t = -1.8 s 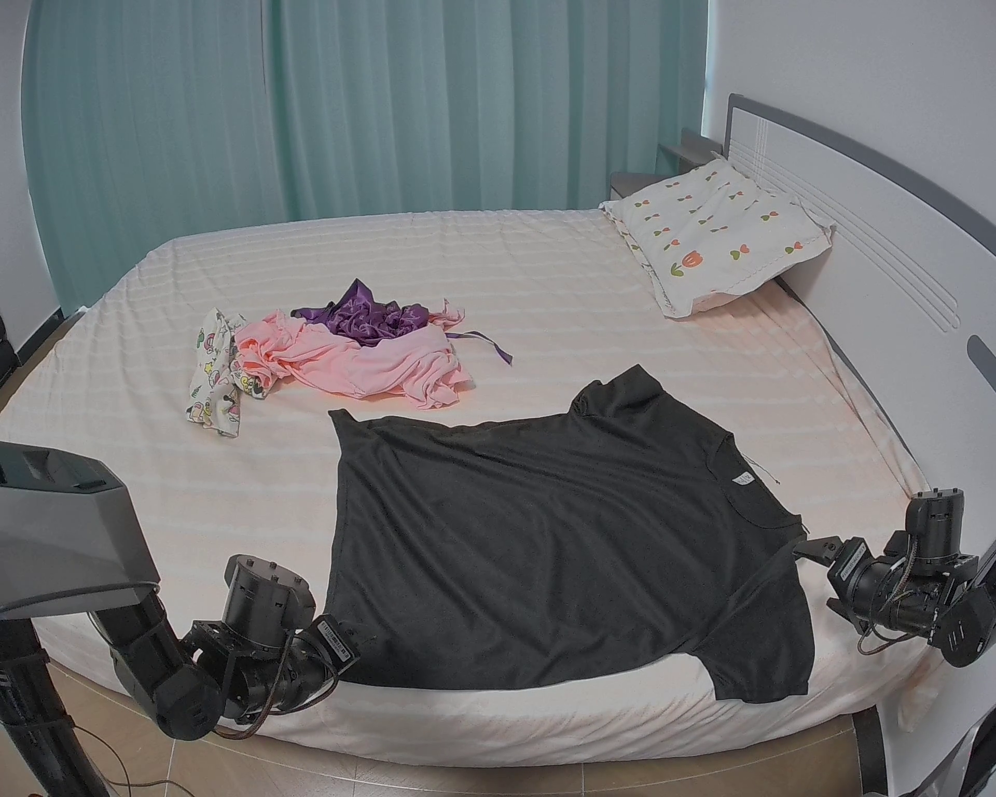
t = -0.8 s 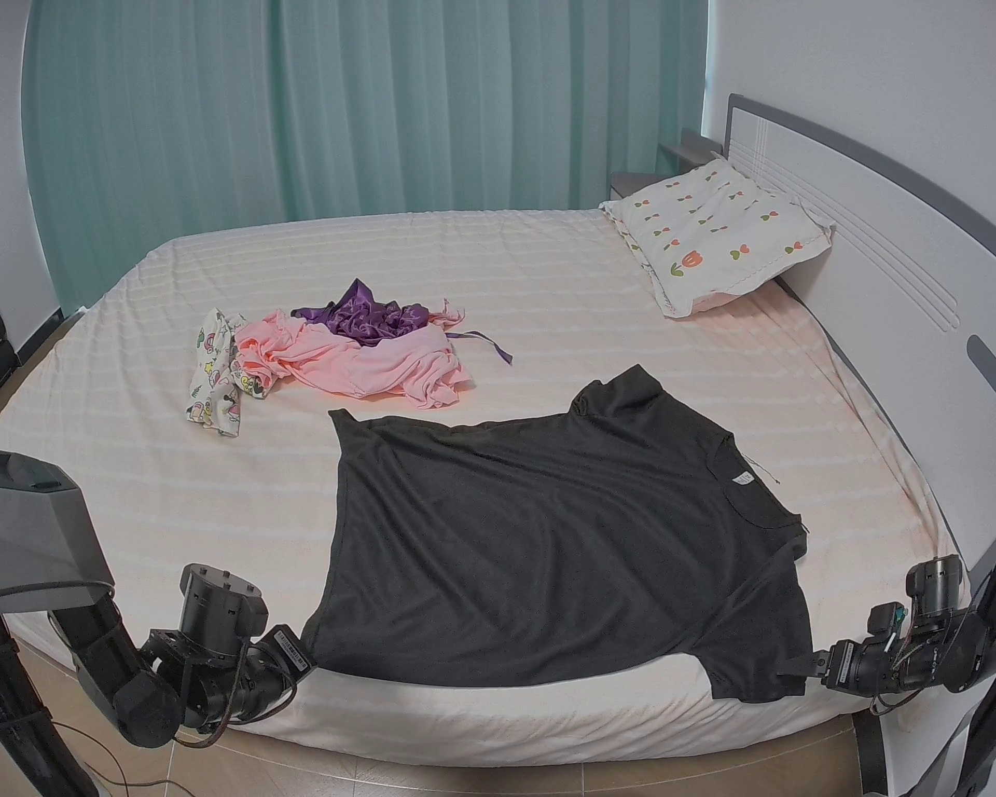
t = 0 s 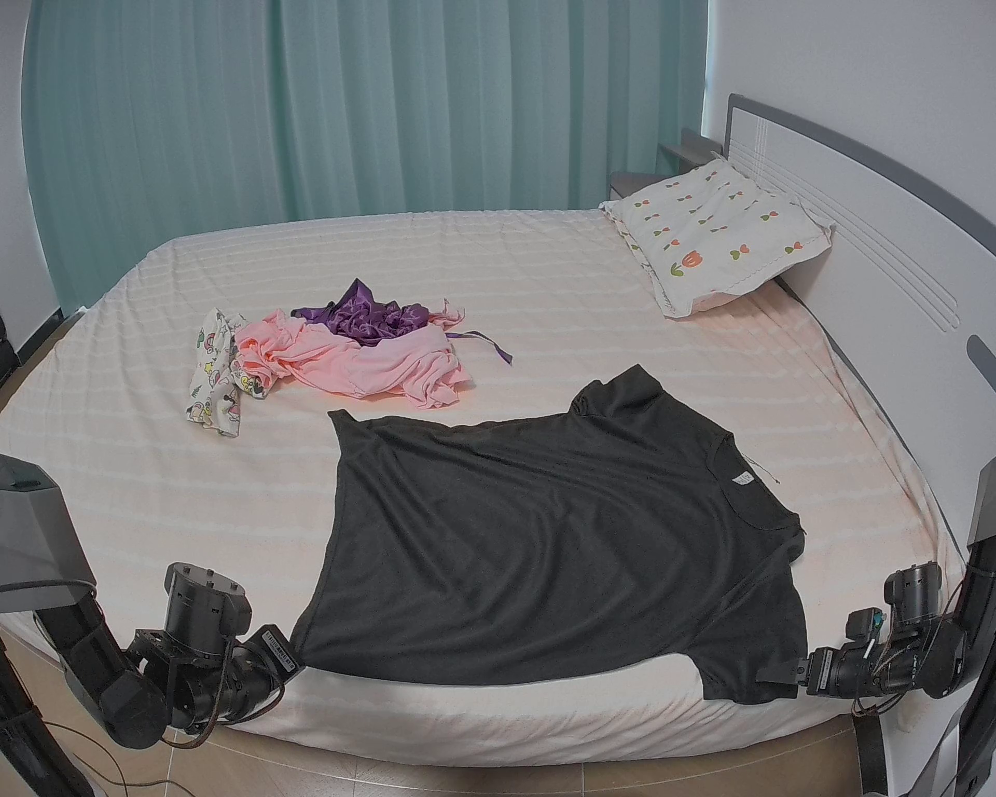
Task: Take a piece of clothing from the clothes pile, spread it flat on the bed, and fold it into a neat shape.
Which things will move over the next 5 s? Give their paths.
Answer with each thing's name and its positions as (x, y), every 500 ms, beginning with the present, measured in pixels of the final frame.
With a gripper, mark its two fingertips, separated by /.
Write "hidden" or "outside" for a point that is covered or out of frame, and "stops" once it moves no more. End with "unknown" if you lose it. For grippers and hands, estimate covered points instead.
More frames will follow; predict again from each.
black T-shirt: (565, 542) (565, 542) (565, 543) (565, 550) (562, 559) (559, 568) (555, 564) (552, 541) (552, 530) stops
robot's left gripper: (294, 663)/(297, 661) (295, 662)/(298, 660) (293, 661)/(296, 658) (282, 665)/(285, 663) (262, 679)/(265, 677) (235, 709)/(238, 708) (230, 656)/(234, 654) (228, 624)/(231, 622) (239, 599)/(242, 596) (261, 577)/(264, 574) (244, 565)/(247, 562)
robot's right gripper: (760, 673)/(803, 681) (771, 692)/(778, 693) (787, 707)/(790, 708) (797, 748)/(800, 747) (799, 760)/(802, 759) (797, 767)/(800, 766) (812, 698)/(815, 698) (821, 593)/(823, 593) (805, 551)/(808, 552) (778, 490)/(781, 492) (797, 494)/(800, 496)

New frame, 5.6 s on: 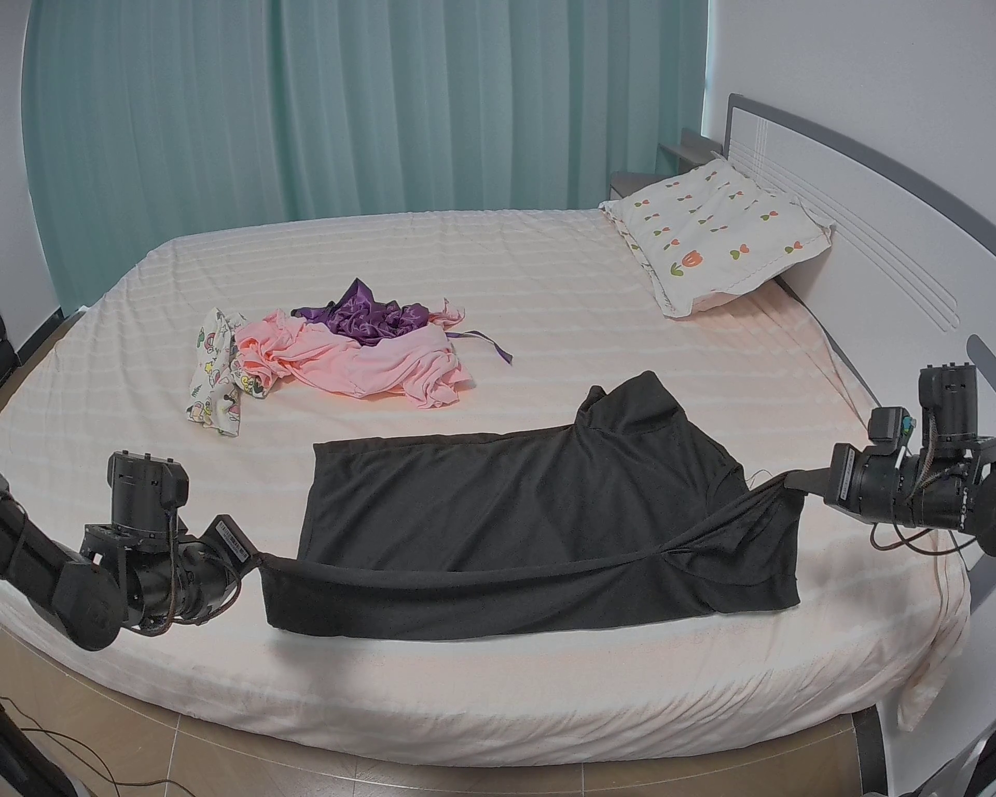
black T-shirt: (549, 525) (549, 523) (548, 523) (548, 523) (548, 523) (548, 523) (548, 523) (548, 536) (549, 568) stops
robot's left gripper: (254, 563)/(257, 560) (274, 543)/(276, 540) (286, 537)/(288, 533) (292, 541)/(299, 530) (262, 560)/(297, 502) (247, 580)/(281, 519) (253, 602)/(288, 542) (258, 605)/(292, 544) (265, 604)/(304, 549) (283, 593)/(334, 564) (287, 598)/(335, 572)
robot's right gripper: (788, 479)/(791, 480) (758, 458)/(761, 460) (743, 465)/(746, 466) (731, 467)/(734, 469) (736, 481)/(738, 483) (749, 546)/(757, 551) (736, 548)/(783, 574) (738, 533)/(780, 568) (741, 548)/(784, 579) (740, 556)/(784, 584) (739, 559)/(784, 587)

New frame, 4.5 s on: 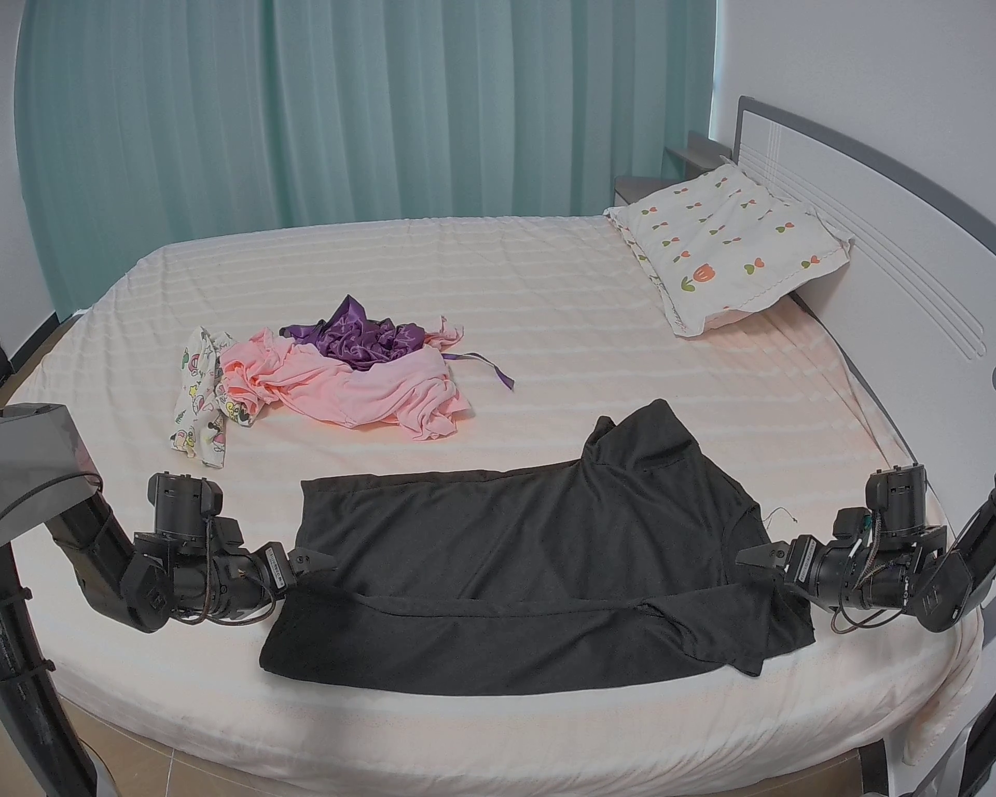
robot's left gripper: (283, 593)/(334, 564) (287, 598)/(335, 572) (302, 600)/(306, 598) (300, 607)/(303, 605) (299, 605)/(302, 603) (293, 603)/(296, 601) (290, 602)/(293, 600) (292, 601)/(297, 598) (274, 614)/(321, 581) (277, 592)/(307, 540) (279, 587)/(307, 534)
robot's right gripper: (740, 556)/(784, 584) (739, 559)/(784, 587) (747, 559)/(793, 579) (732, 562)/(779, 571) (760, 573)/(763, 574) (774, 537)/(776, 538) (768, 521)/(770, 522) (757, 524)/(759, 525) (746, 495)/(780, 523) (752, 525)/(778, 581) (738, 565)/(769, 618)

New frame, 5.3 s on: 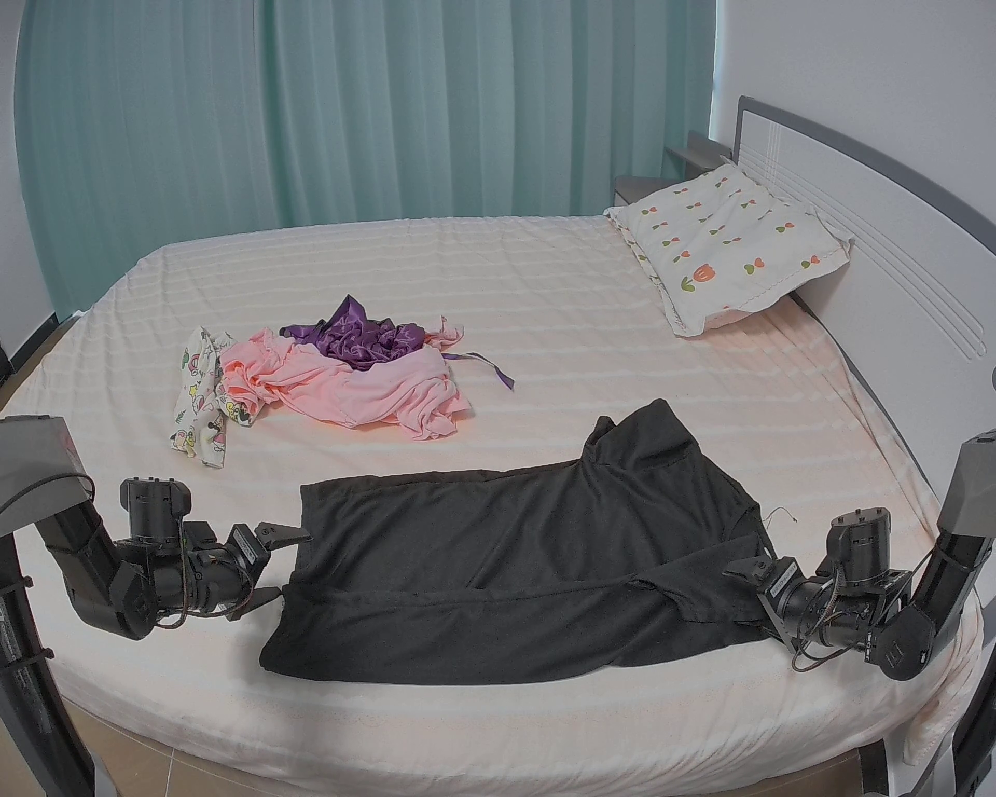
robot's right gripper: (729, 568)/(761, 621) (745, 600)/(747, 603) (746, 594)/(748, 597) (747, 538)/(749, 541) (764, 599)/(767, 601) (739, 595)/(794, 628) (716, 550)/(766, 584) (723, 559)/(763, 580) (751, 558)/(754, 560) (748, 537)/(750, 538) (741, 522)/(743, 524)

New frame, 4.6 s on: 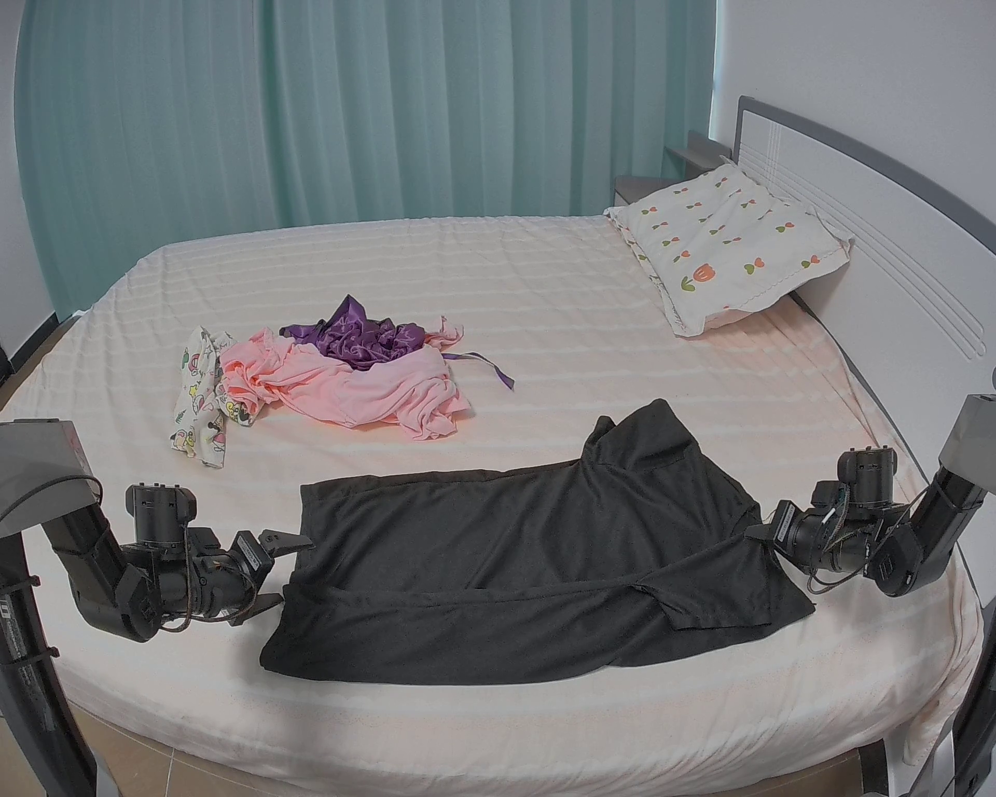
robot's right gripper: (748, 531)/(750, 533) (739, 520)/(741, 522) (735, 496)/(771, 533) (740, 528)/(769, 587) (709, 566)/(741, 625) (677, 557)/(712, 615) (678, 570)/(714, 626) (688, 569)/(715, 615) (709, 605)/(711, 608) (712, 614)/(714, 617) (693, 596)/(735, 642)

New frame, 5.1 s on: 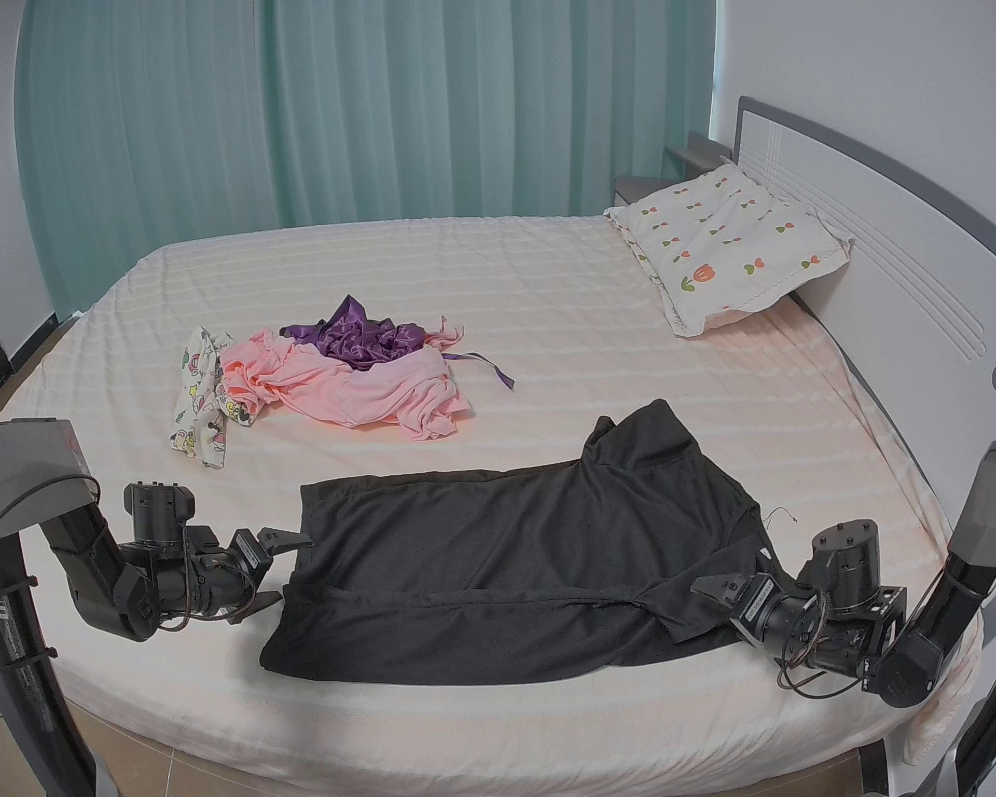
robot's right gripper: (697, 584)/(739, 630) (700, 551)/(746, 595) (690, 573)/(739, 613) (684, 613)/(736, 646) (662, 582)/(710, 618) (649, 611)/(698, 642) (651, 616)/(698, 645) (664, 564)/(700, 606) (669, 581)/(708, 621) (676, 572)/(713, 613) (681, 565)/(717, 607)

